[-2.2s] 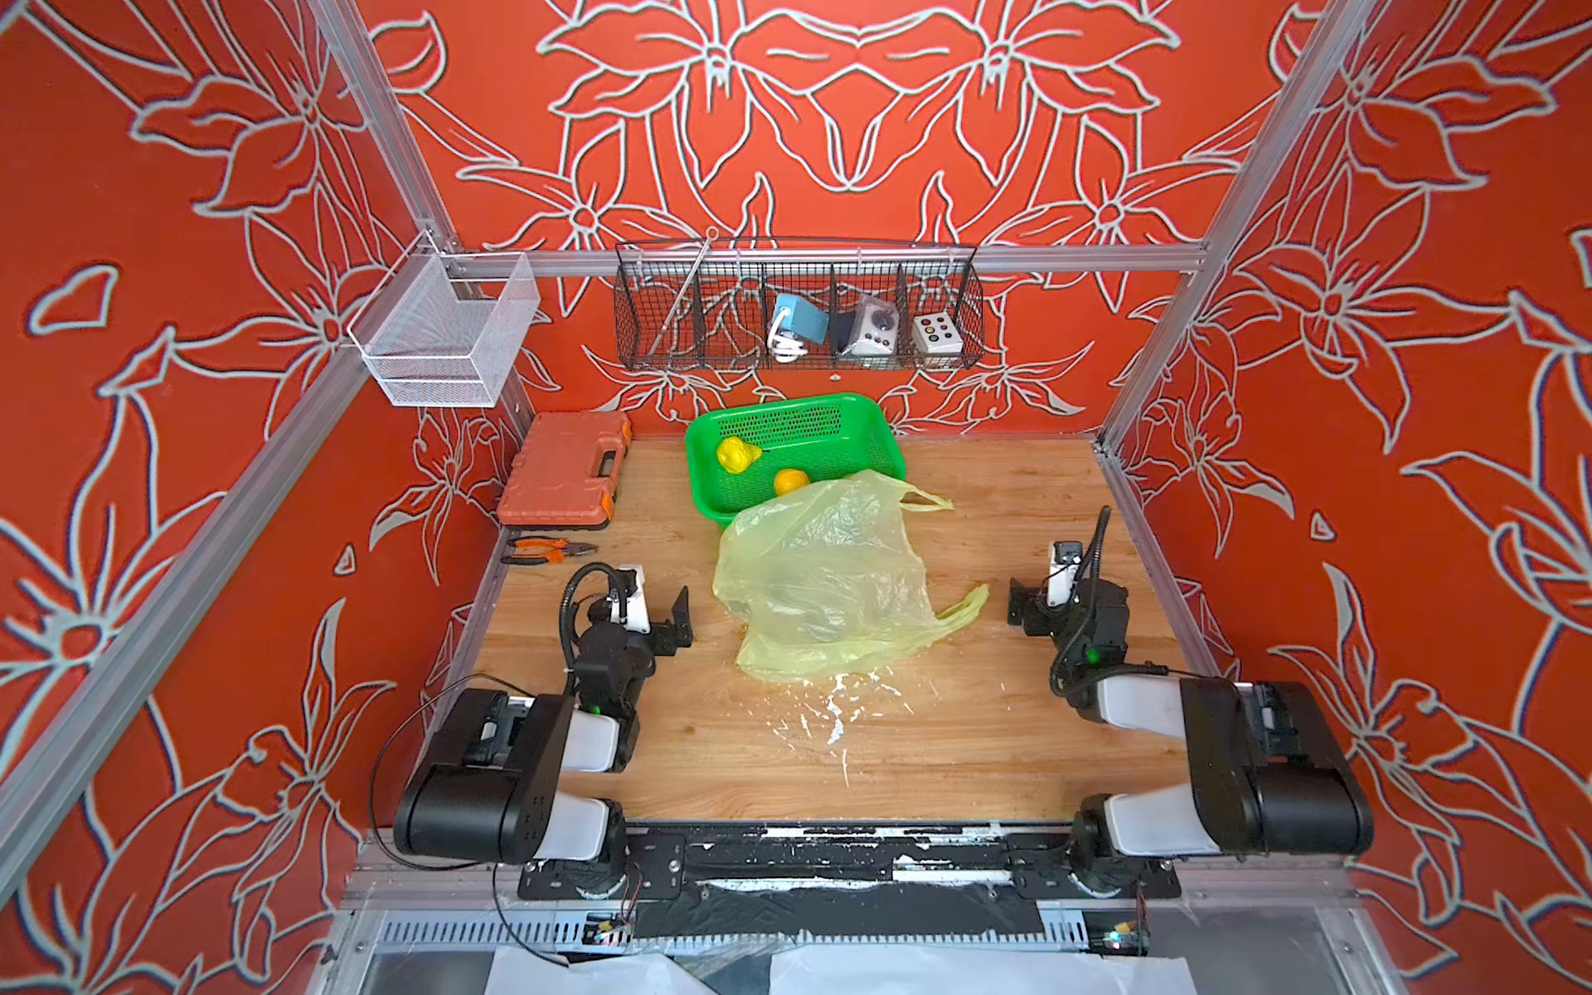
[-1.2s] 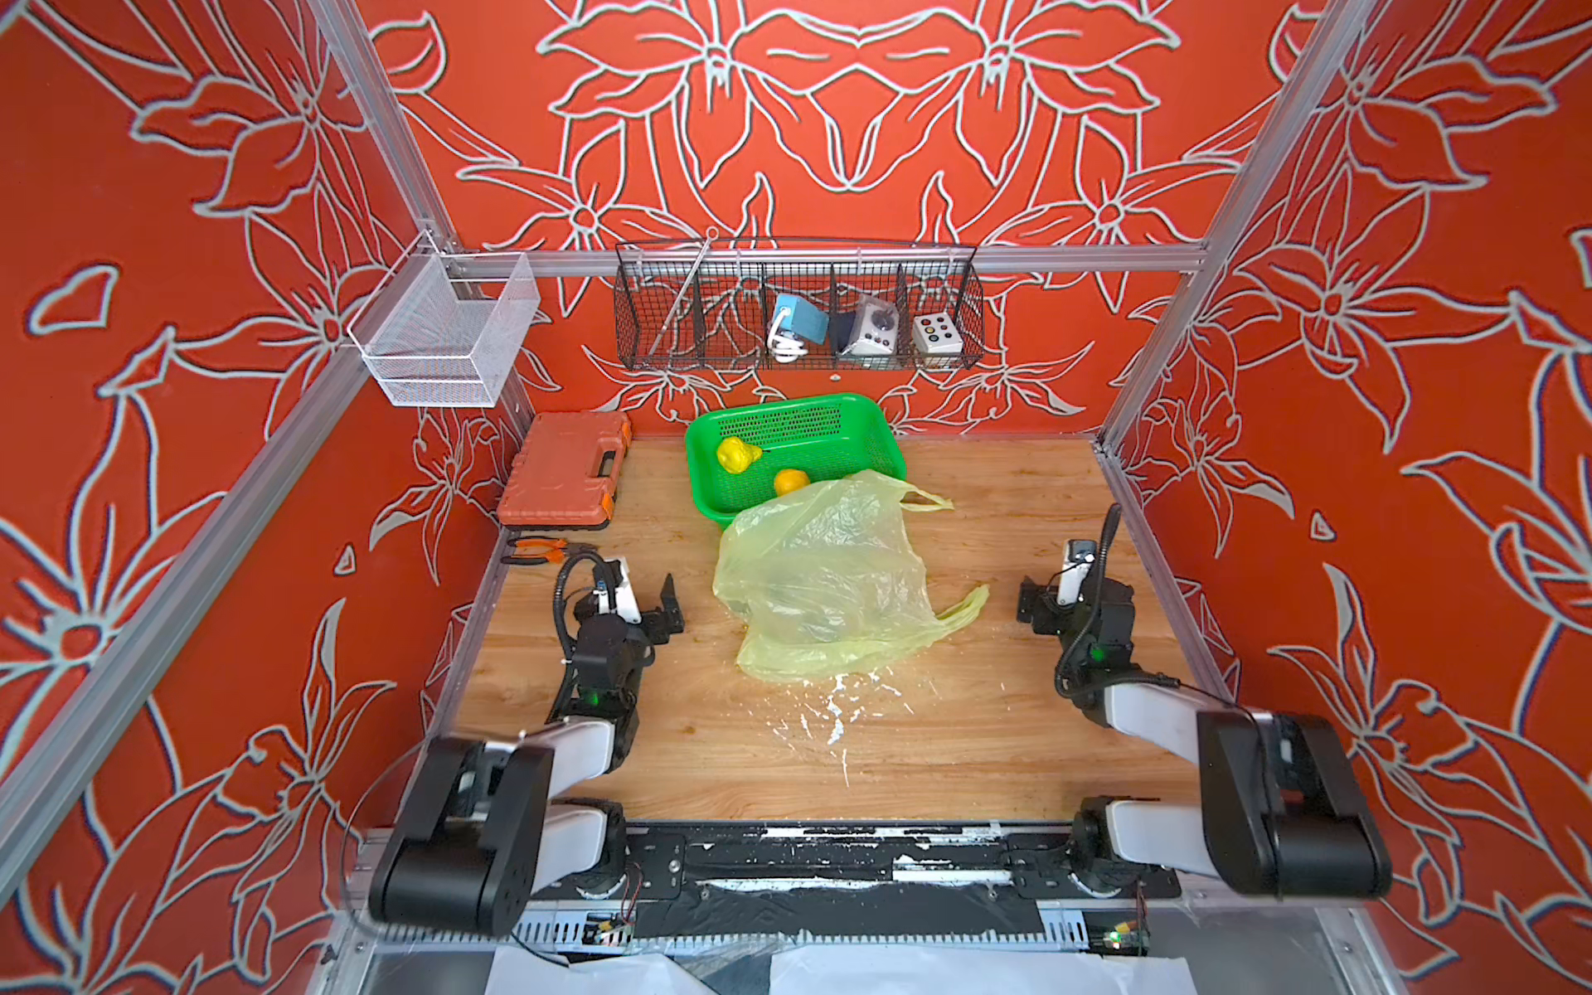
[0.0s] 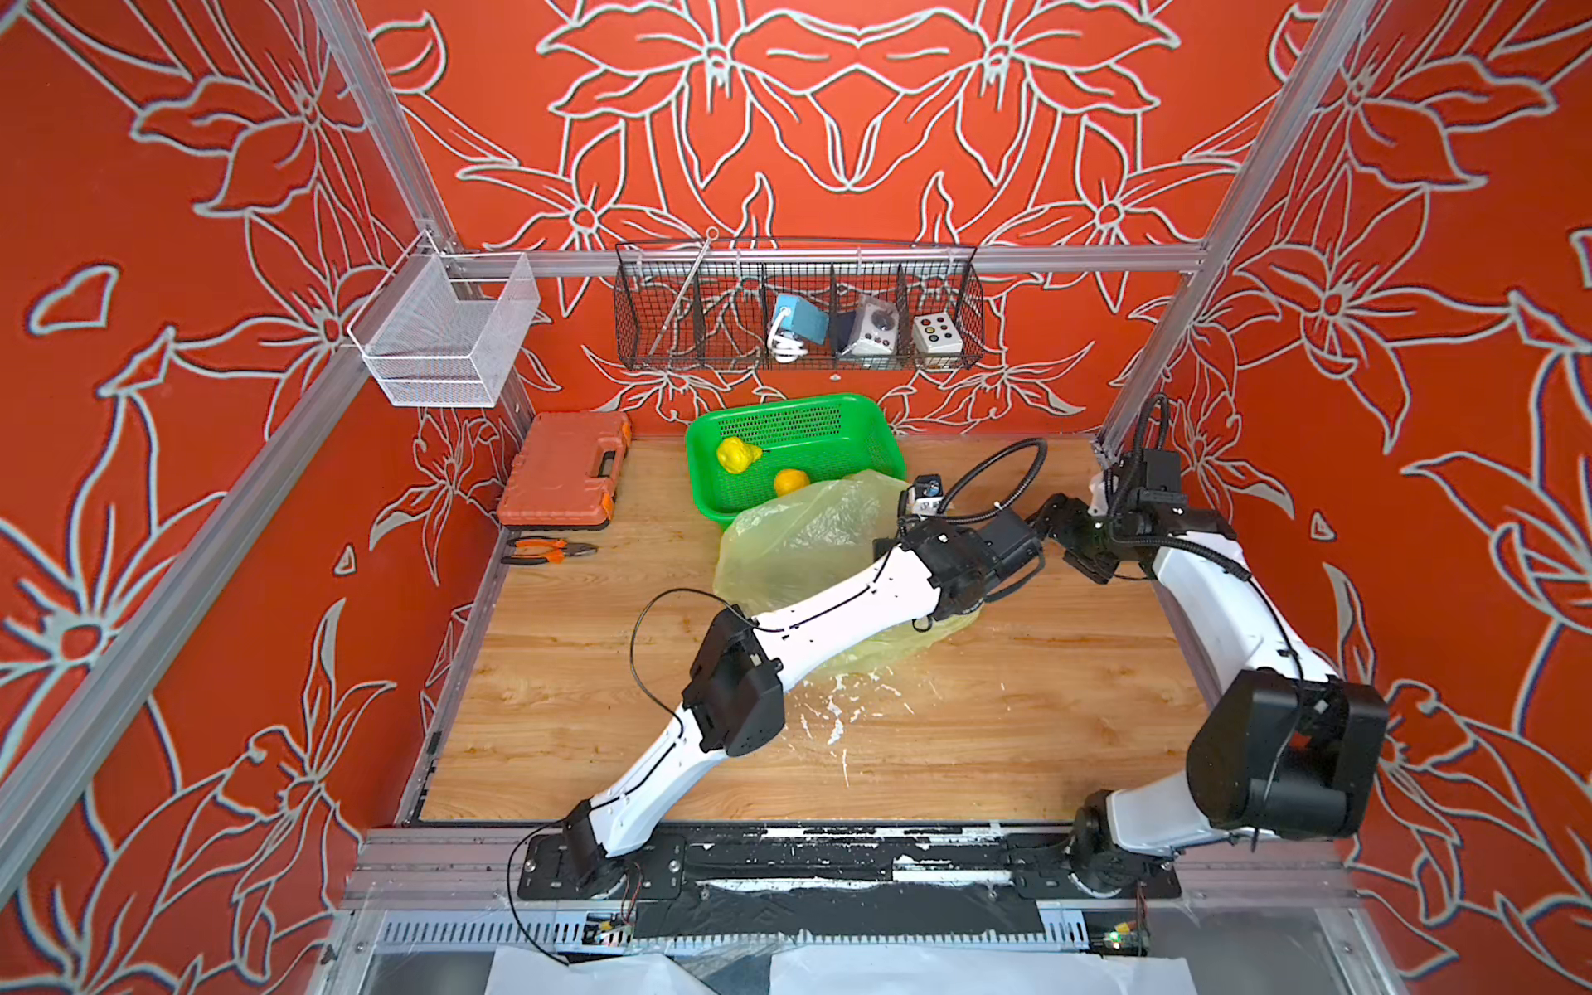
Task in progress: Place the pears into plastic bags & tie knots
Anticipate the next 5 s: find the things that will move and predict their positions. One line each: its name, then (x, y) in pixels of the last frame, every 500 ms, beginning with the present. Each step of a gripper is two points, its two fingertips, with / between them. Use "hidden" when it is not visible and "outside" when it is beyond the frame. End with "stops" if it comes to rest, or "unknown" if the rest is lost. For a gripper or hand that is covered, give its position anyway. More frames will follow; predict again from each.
translucent yellow plastic bag: (831, 580) (831, 580) (790, 593) (749, 606) (729, 616) (741, 619) (743, 619) (746, 619) (754, 618) (752, 632) (732, 651)
green plastic basket: (796, 460) (796, 460) (796, 460) (796, 460) (790, 459) (776, 458) (776, 458) (780, 462) (859, 489) (944, 527) (964, 542)
pale yellow pear: (853, 490) (853, 490) (853, 490) (853, 490) (847, 478) (831, 448) (820, 447) (818, 452) (865, 489) (933, 538) (954, 553)
bright yellow pear: (736, 455) (736, 455) (736, 455) (736, 455) (732, 455) (721, 453) (721, 453) (717, 475) (784, 518) (864, 551) (881, 562)
orange-yellow pear: (791, 483) (791, 483) (791, 483) (791, 483) (788, 483) (779, 483) (779, 483) (787, 496) (852, 531) (923, 568) (940, 582)
robot's left gripper: (882, 550)/(945, 545) (877, 556)/(937, 551) (861, 565)/(863, 565) (746, 550)/(748, 550) (732, 580)/(735, 579) (737, 589)/(739, 588) (742, 589)/(744, 588) (742, 588)/(745, 587) (740, 583)/(742, 583) (742, 591)/(744, 590) (730, 658)/(732, 657)
robot's right gripper: (1024, 525)/(1063, 555) (1017, 536)/(1054, 566) (1008, 536)/(1044, 565) (945, 502)/(980, 524) (893, 480)/(922, 500) (893, 471)/(923, 490) (862, 456)/(891, 473) (871, 478)/(879, 483) (951, 510)/(958, 515) (1053, 586)/(1084, 612) (1016, 509)/(1055, 536)

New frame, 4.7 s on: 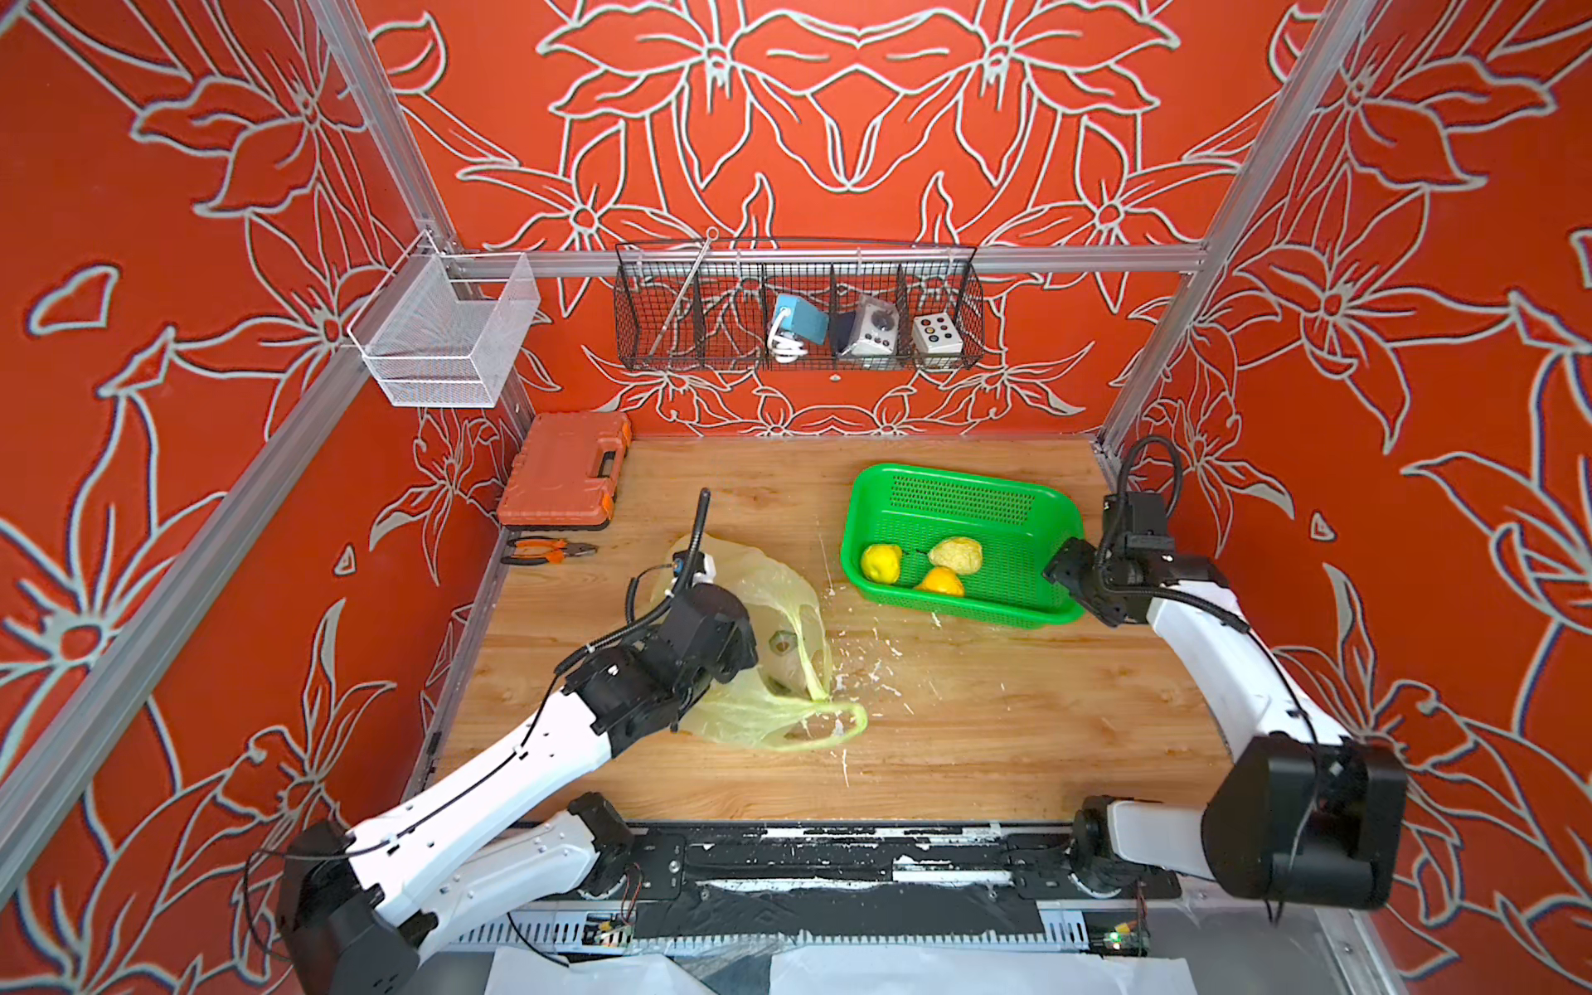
translucent yellow plastic bag: (746, 644) (719, 657) (733, 628) (739, 614) (739, 614) (772, 611) stops
pale yellow pear: (955, 555) (953, 552) (949, 552) (943, 548) (933, 525) (826, 606) (799, 622) (787, 636) stops
bright yellow pear: (881, 562) (881, 562) (881, 562) (881, 562) (881, 562) (881, 562) hidden hidden (881, 557) (881, 538) (881, 519)
robot's left gripper: (737, 619)/(739, 619) (746, 640)/(748, 639) (757, 581)/(759, 581) (757, 588)/(759, 587) (759, 591)/(761, 590) (782, 582)/(784, 582) (781, 604)/(783, 603) (782, 603)/(784, 602) (769, 613)/(770, 612) stops
robot's right gripper: (1051, 567)/(1089, 596) (968, 535)/(1009, 559) (939, 532)/(979, 554) (936, 540)/(962, 555) (929, 516)/(952, 531) (819, 598)/(841, 604) (774, 596)/(801, 596) (771, 612)/(811, 607) (862, 529)/(899, 537) (862, 562)/(902, 569) (874, 557)/(892, 560)

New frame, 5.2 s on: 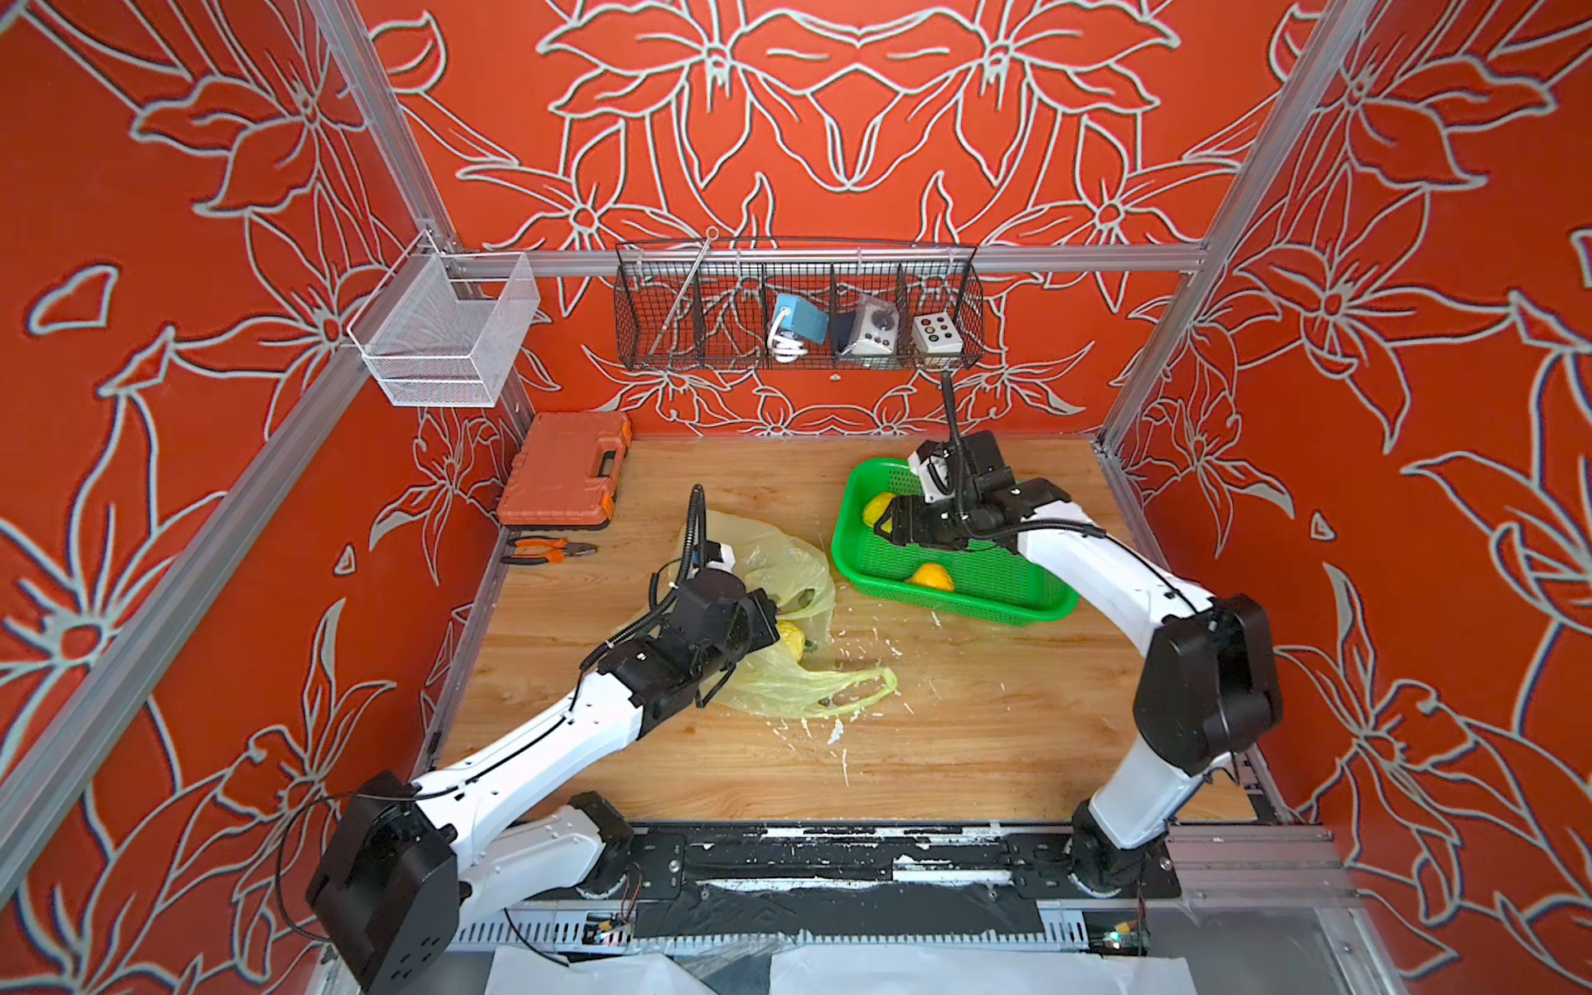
bright yellow pear: (881, 512) (884, 516) (888, 523) (886, 549) (884, 574) (846, 637) hidden hidden hidden hidden hidden
robot's right gripper: (876, 529)/(911, 533) (879, 529)/(922, 530) (864, 518)/(904, 518) (874, 512)/(896, 513) (883, 538)/(906, 539) (798, 651)/(818, 645) (760, 662)/(794, 653) (801, 619)/(832, 611) (906, 537)/(956, 537) (907, 577)/(953, 573) (923, 568)/(947, 568)

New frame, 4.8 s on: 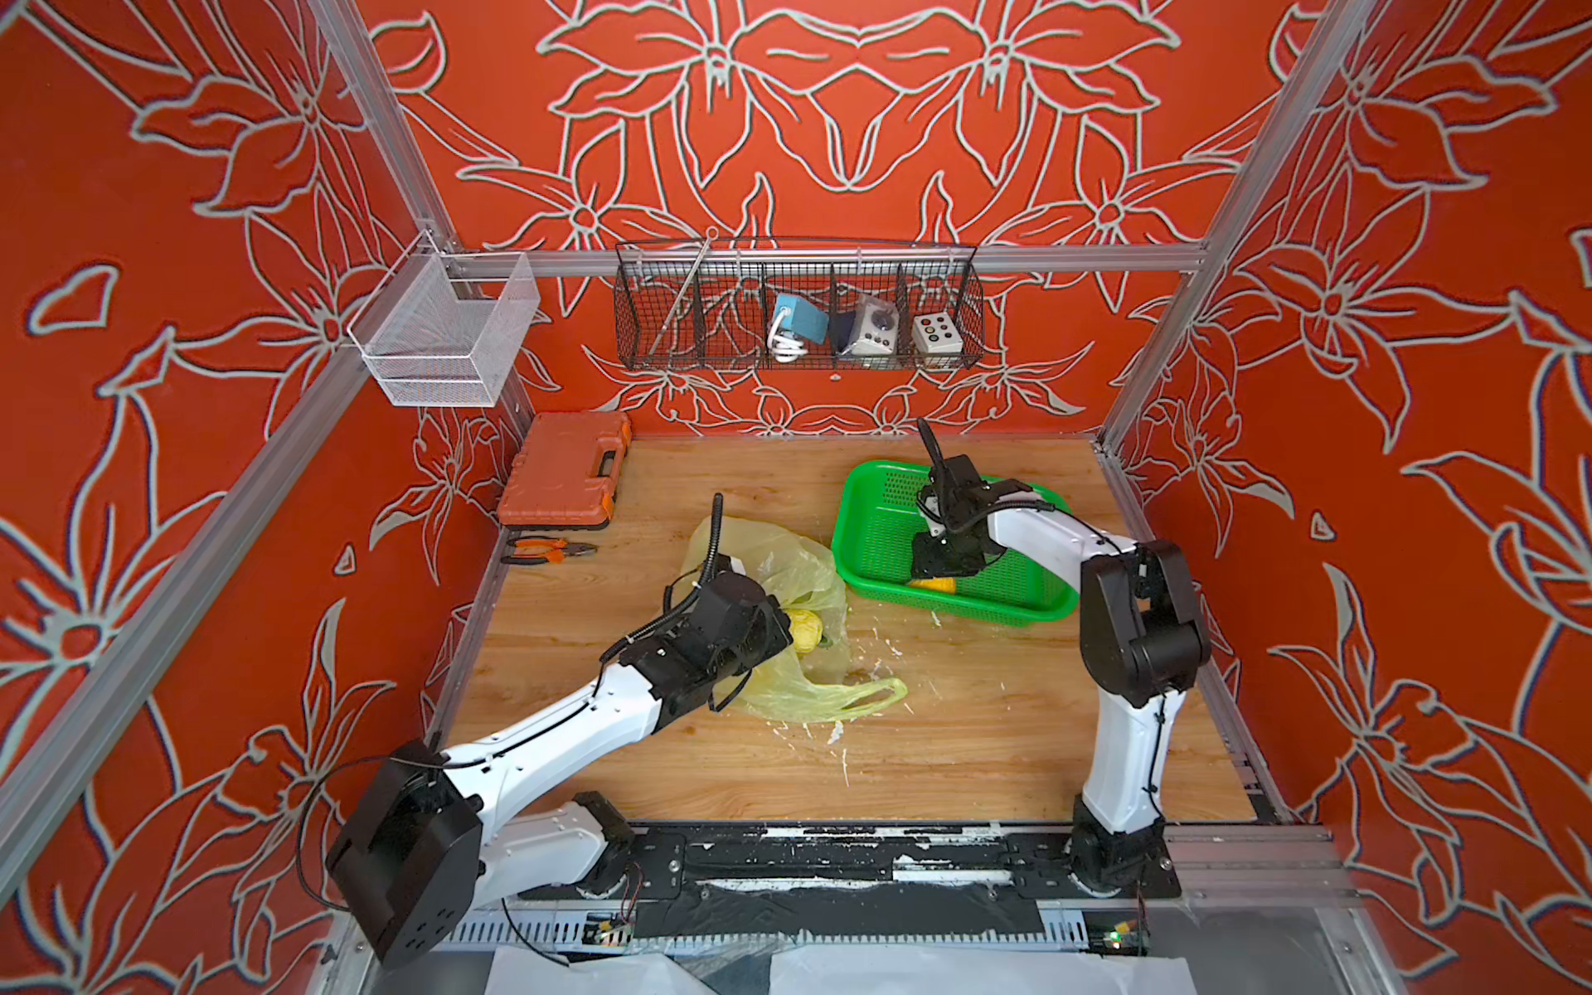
translucent yellow plastic bag: (779, 622) (779, 622) (793, 617) (787, 619) (780, 623) (779, 624) (779, 624) (805, 597) (811, 580) stops
pale yellow pear: (801, 629) (801, 629) (806, 632) hidden hidden hidden hidden (806, 585) (806, 575) stops
orange-yellow pear: (933, 580) (935, 549) (843, 652) hidden (811, 654) (811, 654) (811, 654) (817, 644) (825, 629) stops
robot's left gripper: (786, 619)/(788, 618) (788, 620)/(789, 619) (806, 608)/(808, 607) (799, 609)/(801, 608) (796, 622)/(797, 621) (797, 625)/(799, 624) (798, 626)/(800, 625) (789, 556)/(791, 555) (763, 519)/(798, 503) (789, 644)/(830, 630) (819, 661)/(864, 640)
robot's right gripper: (916, 573)/(941, 572) (925, 528)/(949, 530) (828, 631)/(848, 630) (785, 641)/(825, 641) (819, 607)/(853, 599) (816, 603)/(853, 592) (816, 587)/(817, 587) (863, 567)/(864, 567) (857, 555)/(858, 555) (863, 543)/(864, 543) (862, 541)/(864, 541)

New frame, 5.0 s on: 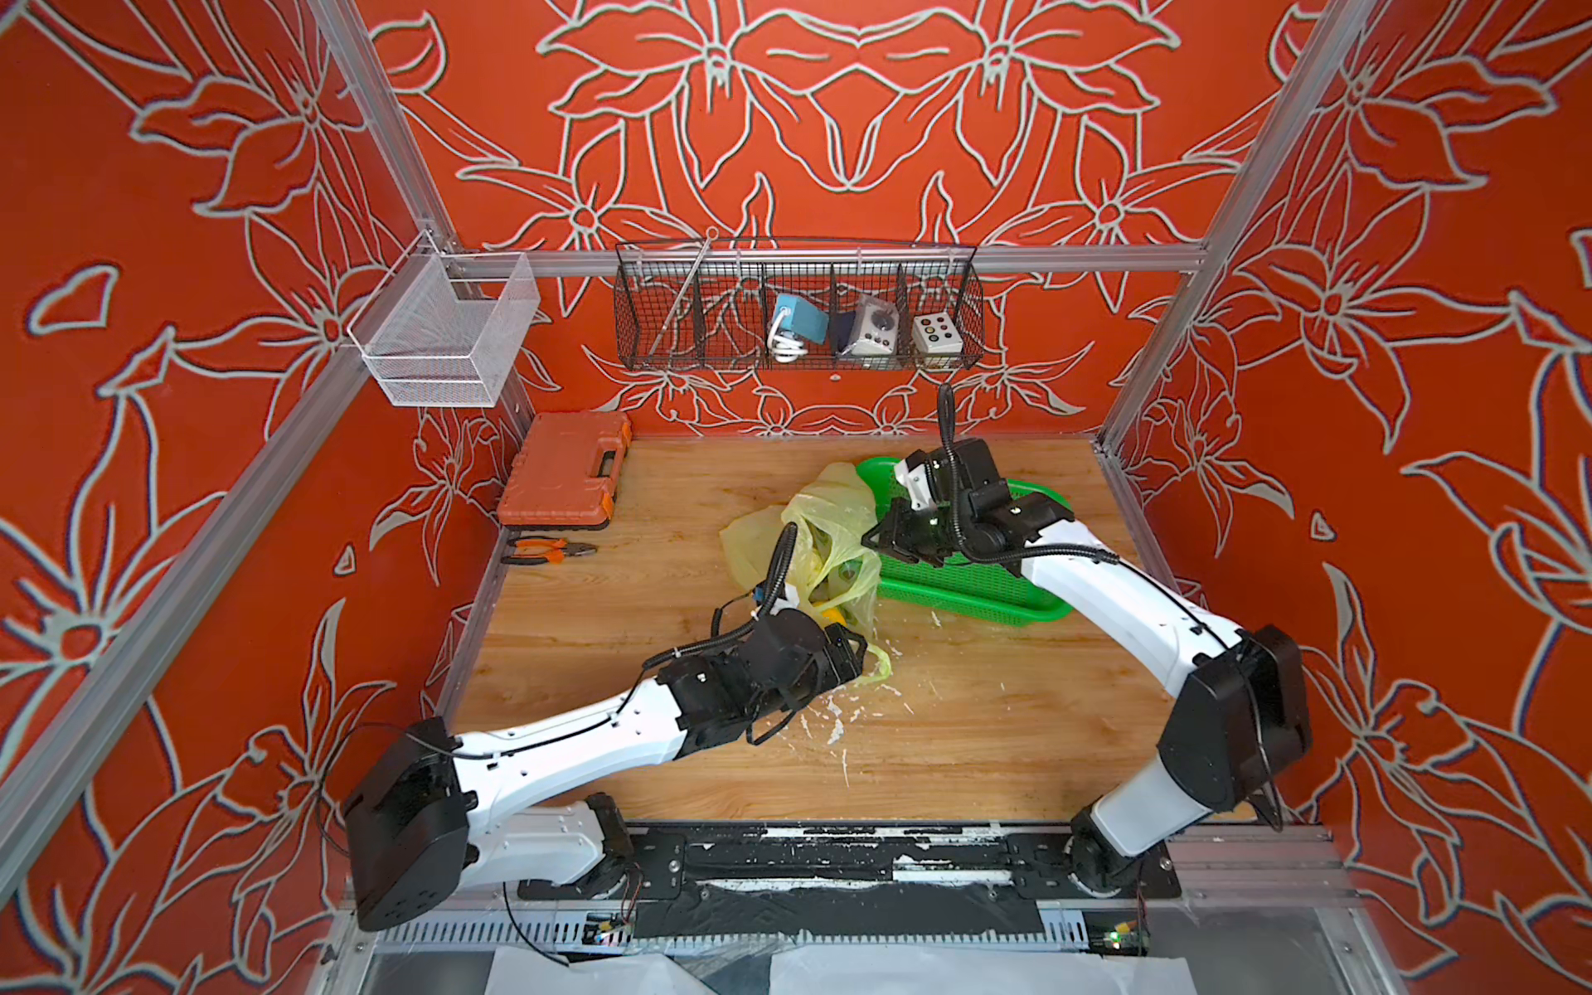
pale yellow pear: (803, 570) (805, 563) (810, 569) (811, 575) (811, 575) (809, 575) (804, 589) (796, 590) (792, 590) (784, 598) (803, 637)
bright yellow pear: (796, 604) hidden (774, 602) (772, 600) (771, 599) (754, 602) (751, 610) (744, 601) (745, 595) (750, 613) (776, 658)
orange-yellow pear: (828, 619) (834, 619) (819, 609) (806, 602) (806, 602) (795, 598) (779, 607) (769, 604) (768, 602) (764, 612) (784, 657)
robot's left gripper: (819, 661)/(864, 640) (859, 641)/(863, 639) (745, 471)/(747, 470) (784, 511)/(785, 510) (791, 503)/(792, 502) (779, 492)/(780, 491) (763, 452)/(764, 451) (767, 453)/(768, 452) (768, 454)/(768, 453) (715, 434)/(739, 413) (735, 449)/(780, 468)
robot's right gripper: (862, 541)/(864, 541) (863, 542)/(864, 543) (883, 505)/(883, 505) (921, 502)/(945, 516) (873, 585)/(908, 581) (848, 563)/(849, 563) (874, 533)/(909, 530) (847, 470)/(882, 462) (770, 500)/(789, 496) (801, 442)/(802, 442) (800, 469)/(802, 469)

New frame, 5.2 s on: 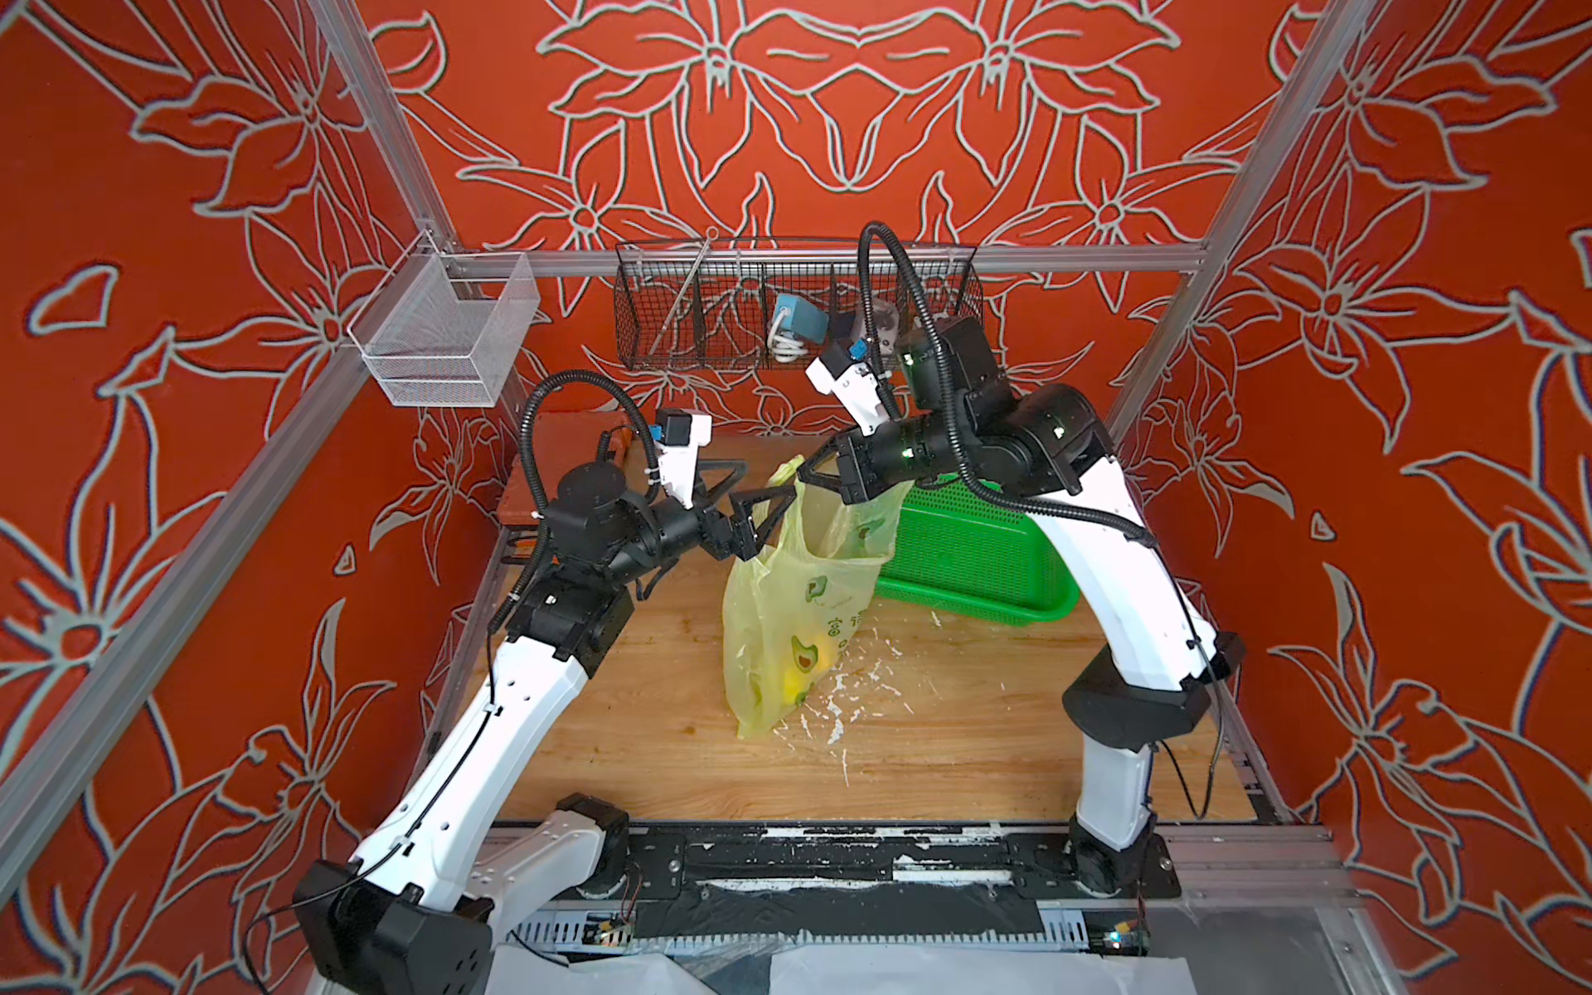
translucent yellow plastic bag: (803, 590) (790, 573) (775, 555) (770, 546) (776, 540) (789, 547) (786, 537) (772, 575) (775, 575) (769, 558) (774, 545)
pale yellow pear: (813, 654) (805, 638) (800, 619) (795, 609) (791, 609) (808, 617) (801, 609) (796, 642) (794, 639) (766, 616) (761, 592)
bright yellow pear: (789, 677) (776, 663) (786, 645) (785, 638) (779, 632) (806, 644) (791, 634) (779, 672) (773, 667) (738, 635) (734, 604)
orange-yellow pear: (796, 677) (784, 662) (797, 639) (801, 619) (799, 617) (818, 629) (806, 619) (791, 659) (788, 655) (755, 625) (749, 599)
robot's left gripper: (746, 464)/(792, 490) (784, 498)/(808, 507) (776, 490)/(800, 497) (755, 511)/(790, 514) (770, 486)/(808, 491) (772, 493)/(806, 495) (786, 502)/(788, 503) (788, 553)/(789, 553) (793, 558)/(794, 559) (720, 507)/(722, 507) (742, 481)/(744, 481)
robot's right gripper: (799, 475)/(800, 474) (792, 447)/(793, 447) (787, 433)/(788, 433) (794, 424)/(795, 424) (792, 425)/(792, 424) (788, 433)/(789, 433) (844, 417)/(876, 419) (805, 477)/(837, 464) (763, 445)/(787, 431) (857, 460)/(857, 460) (832, 513)/(866, 509)

